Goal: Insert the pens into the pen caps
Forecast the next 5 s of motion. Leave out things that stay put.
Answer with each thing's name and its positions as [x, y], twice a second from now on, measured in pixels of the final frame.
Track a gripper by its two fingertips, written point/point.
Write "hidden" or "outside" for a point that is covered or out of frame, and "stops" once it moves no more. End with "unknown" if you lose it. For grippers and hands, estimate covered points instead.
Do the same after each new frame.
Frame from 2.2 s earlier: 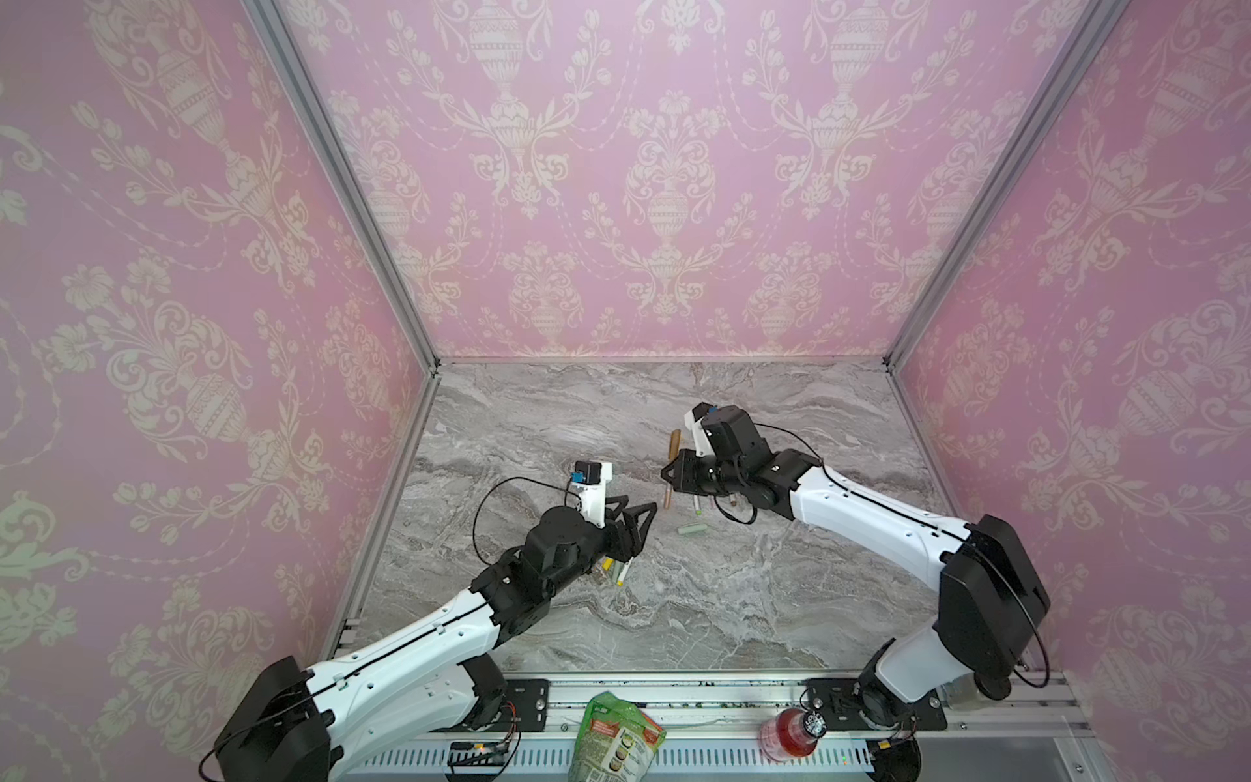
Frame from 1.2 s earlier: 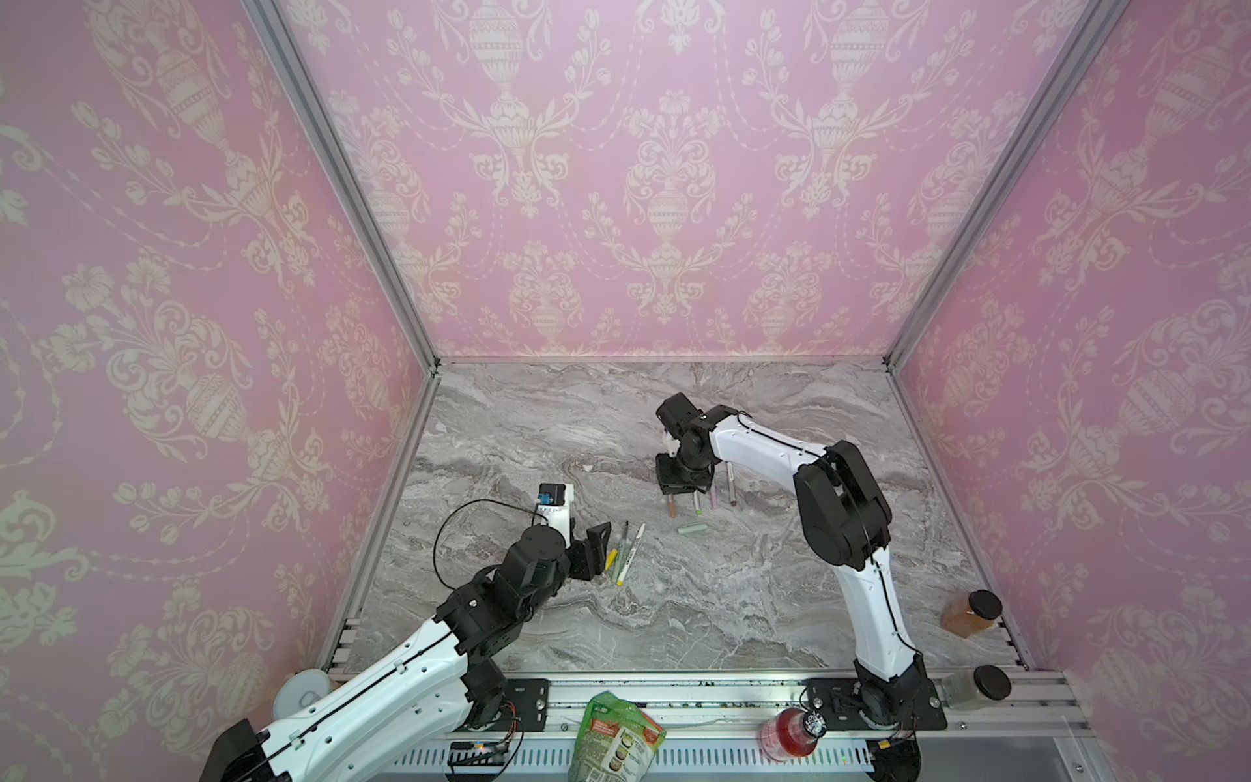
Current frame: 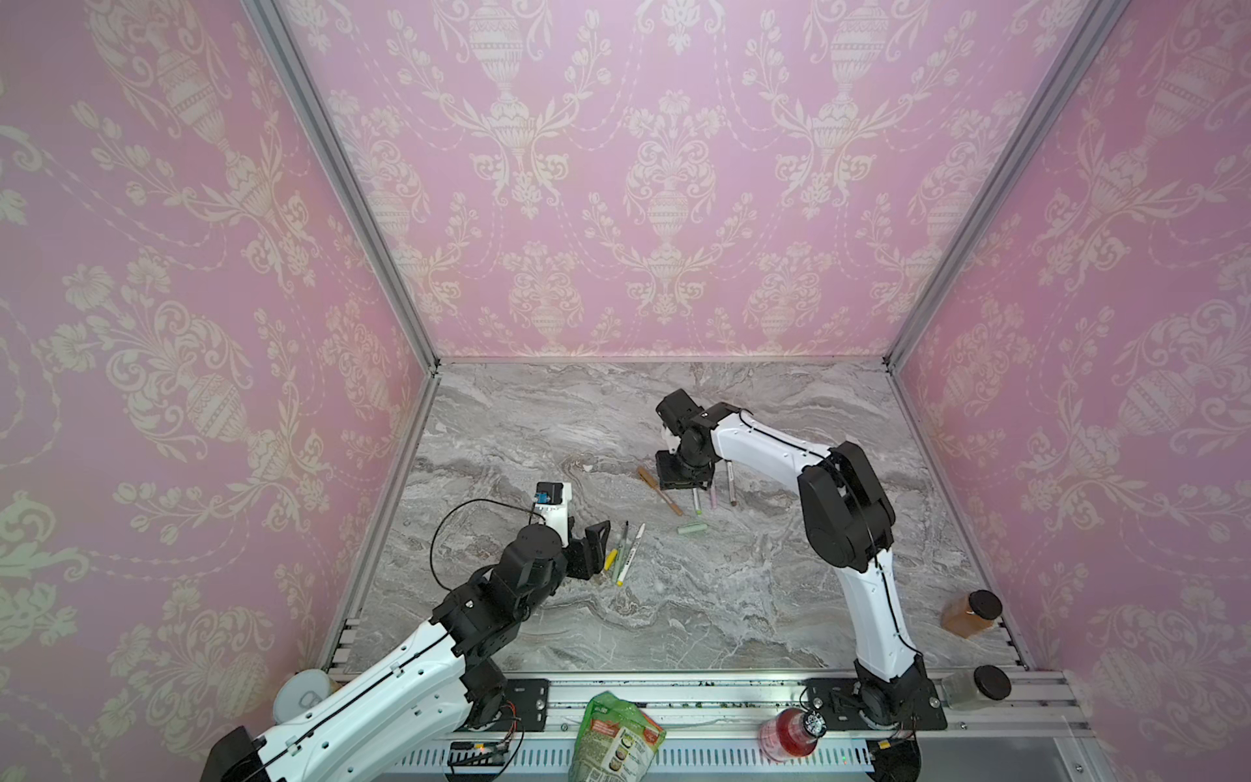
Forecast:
robot's right gripper: [662, 486]/[675, 486] [656, 496]/[670, 492] [663, 496]/[671, 493] [665, 494]/[669, 494] [655, 491]/[671, 492] [628, 477]/[649, 474] [630, 536]/[649, 530] [635, 550]/[652, 545] [630, 548]/[648, 544] [635, 545]/[646, 542] [643, 544]/[646, 543]

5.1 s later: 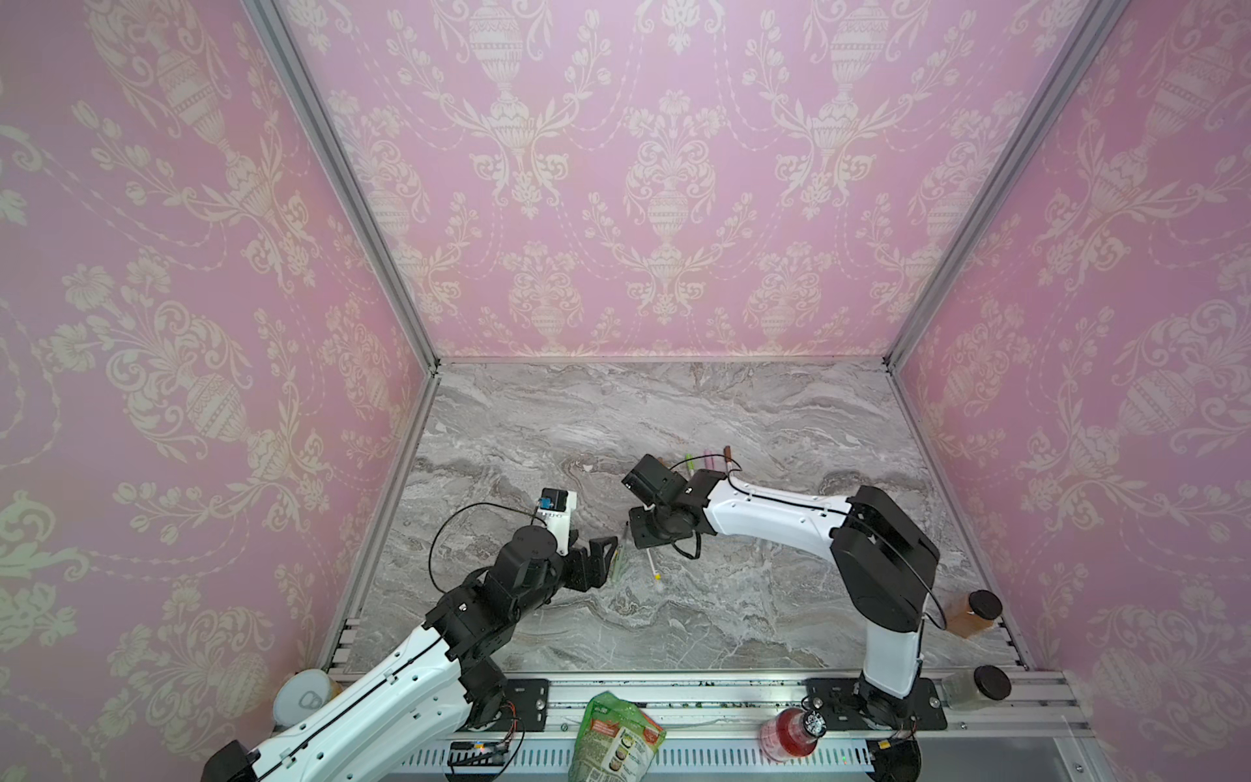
white pen with yellow end: [649, 555] [629, 505] [621, 507] [618, 509] [617, 509] [616, 508] [615, 508] [611, 508] [606, 509] [593, 510] [571, 510]
robot's left gripper: [578, 534]/[616, 541] [606, 535]/[637, 545] [609, 530]/[635, 536] [614, 526]/[631, 530] [615, 524]/[620, 525] [614, 523]/[618, 523] [614, 522]/[618, 523] [610, 521]/[622, 523] [612, 522]/[617, 522] [591, 525]/[596, 525] [574, 526]/[579, 526]
robot's right gripper: [642, 532]/[646, 532] [623, 492]/[626, 492] [618, 499]/[621, 499] [613, 498]/[615, 498] [613, 498]/[616, 498] [612, 498]/[617, 498] [612, 499]/[615, 499] [610, 500]/[612, 500] [607, 500]/[609, 500] [610, 503]/[619, 503] [606, 558]/[621, 554]

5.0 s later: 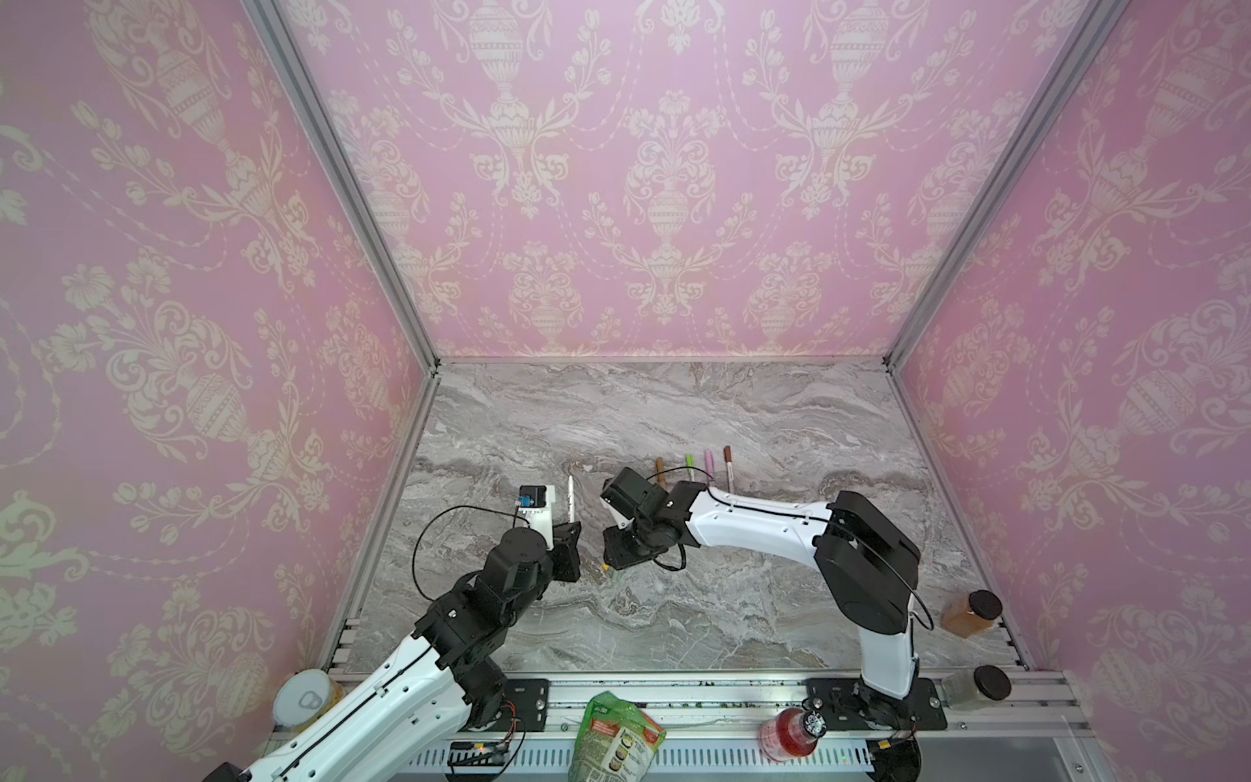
pale green pen: [620, 555] [622, 559] [663, 573] [711, 596] [747, 620] [768, 640] [780, 652] stops

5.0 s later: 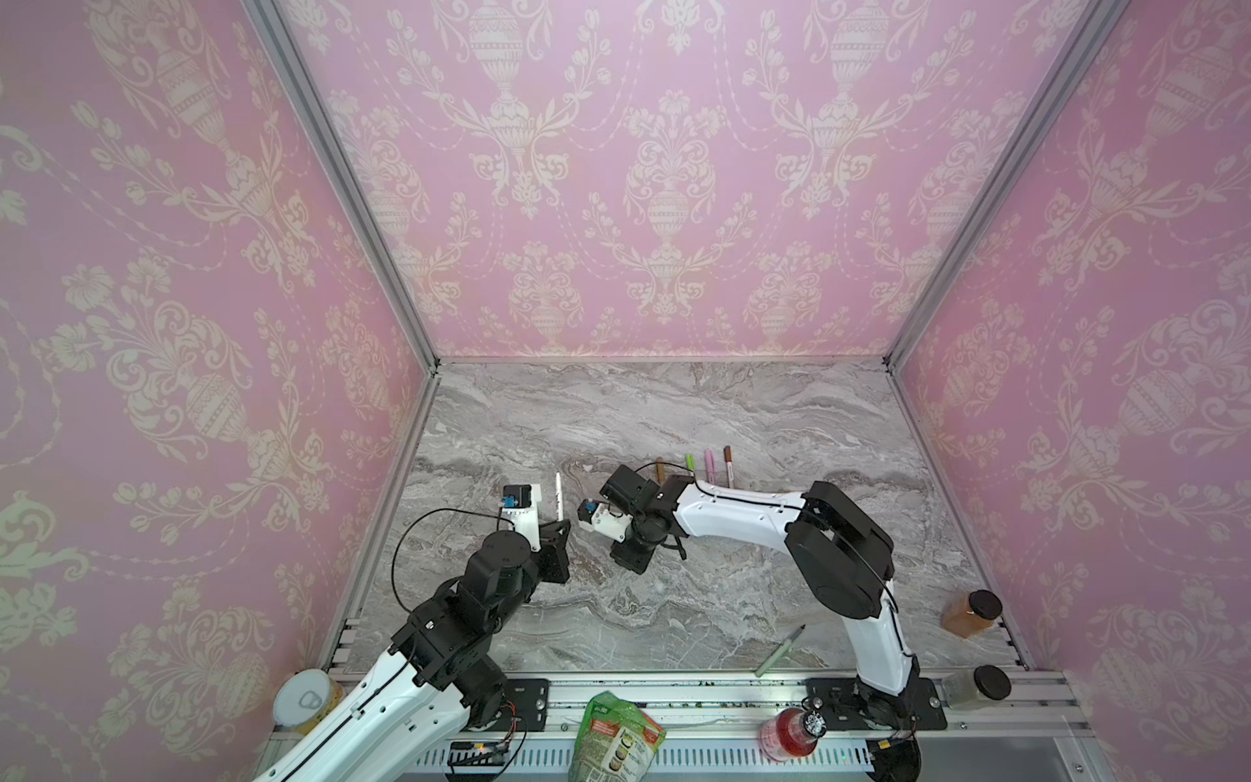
white pen with yellow end: [559, 506] [585, 514] [598, 515] [603, 514] [608, 513] stops
yellow pen cap: hidden [635, 500] [631, 494] [626, 486] [621, 477] [617, 469] stops
robot's left gripper: [564, 524]/[569, 524] [587, 528]/[591, 529] [613, 535]/[617, 536] [614, 532]/[618, 533] stops
robot's right gripper: [619, 561]/[621, 557] [625, 517]/[628, 515] [618, 458]/[620, 458] stops

